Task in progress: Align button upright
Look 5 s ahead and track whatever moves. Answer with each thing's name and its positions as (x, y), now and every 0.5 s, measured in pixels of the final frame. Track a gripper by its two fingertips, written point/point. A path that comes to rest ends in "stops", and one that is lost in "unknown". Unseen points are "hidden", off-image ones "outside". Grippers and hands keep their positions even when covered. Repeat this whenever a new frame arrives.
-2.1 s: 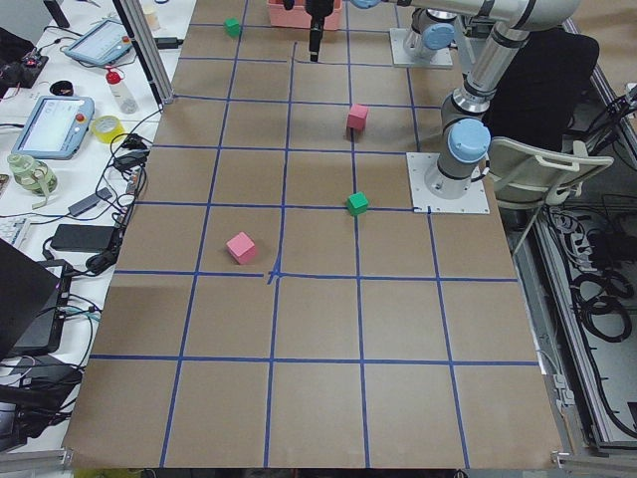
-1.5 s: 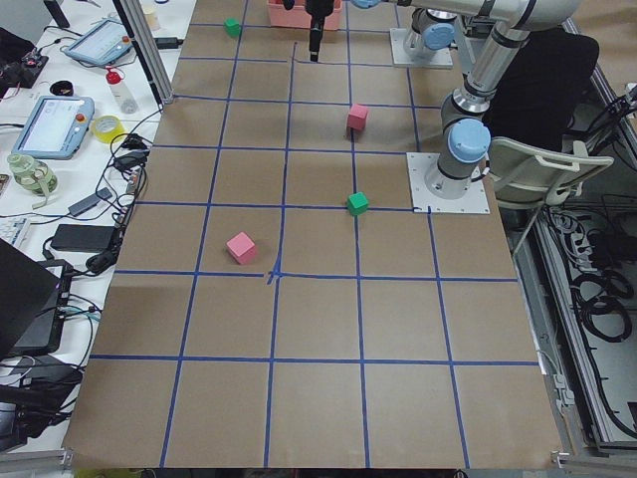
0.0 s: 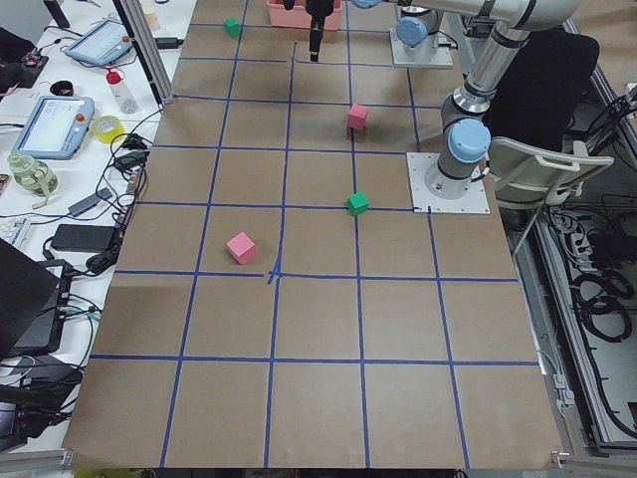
robot's left gripper: (314, 62)/(317, 43) (314, 62)/(317, 44) (310, 59)/(313, 41) (311, 63)/(313, 44) (313, 64)/(314, 45) (313, 63)/(314, 44) (313, 65)/(314, 45) (308, 70)/(309, 51) stops
robot's right gripper: outside (301, 1)/outside (304, 5)/outside (304, 8)/outside (303, 12)/(304, 1) (304, 15)/(305, 4) (305, 16)/(306, 6) (305, 17)/(307, 8) (306, 17)/(307, 12) (306, 17)/(307, 11) (304, 10)/(305, 5)

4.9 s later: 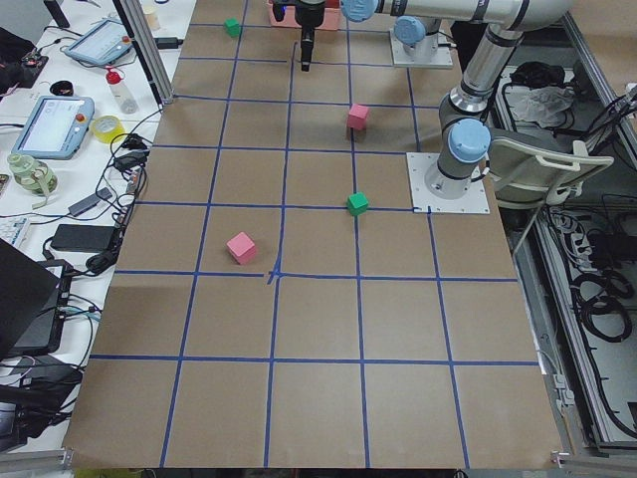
yellow-capped push button: hidden hidden hidden hidden hidden (294, 89) (295, 93) (297, 99) stops
robot's right gripper: (306, 14)/(307, 9) outside outside (284, 10)/(285, 4) (281, 52)/(283, 45) (289, 87)/(290, 79) (292, 100)/(293, 92) (294, 104)/(295, 97) (295, 105)/(296, 98) (295, 106)/(297, 96) (292, 96)/(293, 84)

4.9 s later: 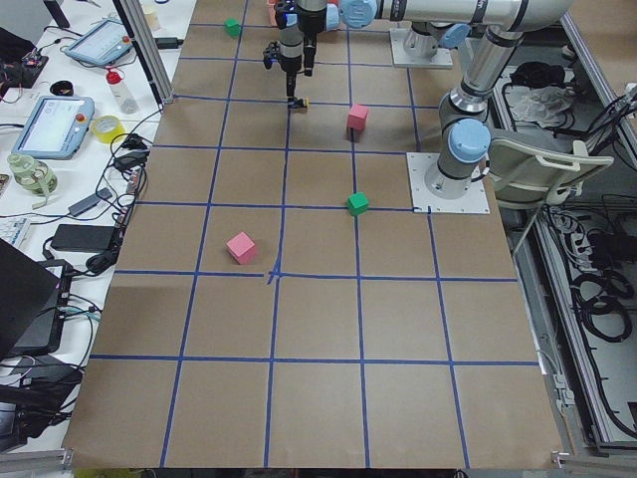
robot's left gripper: (308, 76)/(309, 57) (311, 79)/(312, 60) (312, 81)/(314, 62) (314, 81)/(316, 63) (316, 82)/(318, 63) (318, 82)/(319, 64) (325, 84)/(327, 66) (328, 86)/(326, 69) (327, 95)/(323, 77) (319, 98)/(316, 80) (314, 102)/(312, 85)
robot's right gripper: (293, 102)/(295, 90) (289, 62)/(290, 50) (295, 11)/outside outside stops

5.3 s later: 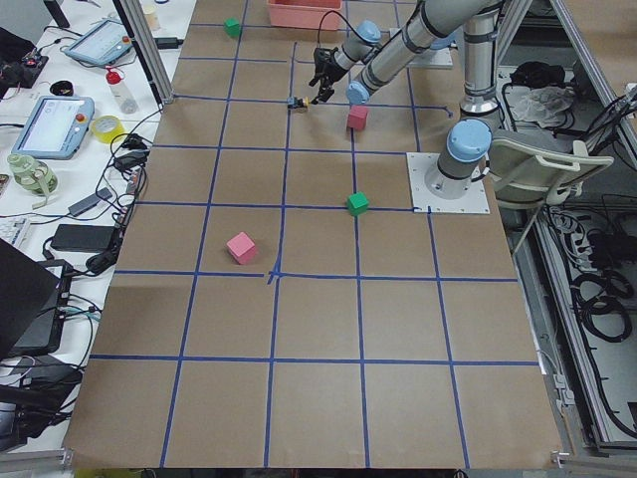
yellow-capped push button: (298, 103) (298, 103) (298, 103) (297, 101) (293, 96) (286, 95) (277, 98) hidden hidden hidden hidden
robot's left gripper: (314, 104)/(311, 87) (312, 107)/(309, 89) (309, 111)/(308, 94) (307, 111)/(306, 97) (304, 107)/(304, 100) (292, 96)/(293, 89) (285, 102)/(284, 94) (292, 83)/(287, 75) (301, 73)/(292, 67) (302, 83)/(293, 79) (301, 88)/(292, 85)

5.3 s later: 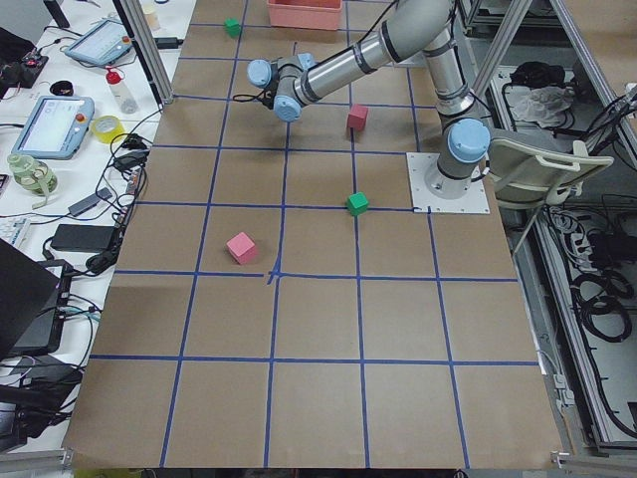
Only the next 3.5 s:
robot's left gripper: (302, 90)/(293, 86) (304, 86)/(284, 77) (307, 79)/(290, 63) (318, 79)/(313, 58) (325, 65)/(326, 44) (326, 60)/(330, 39) (310, 59)/(315, 40) (306, 60)/(309, 41)

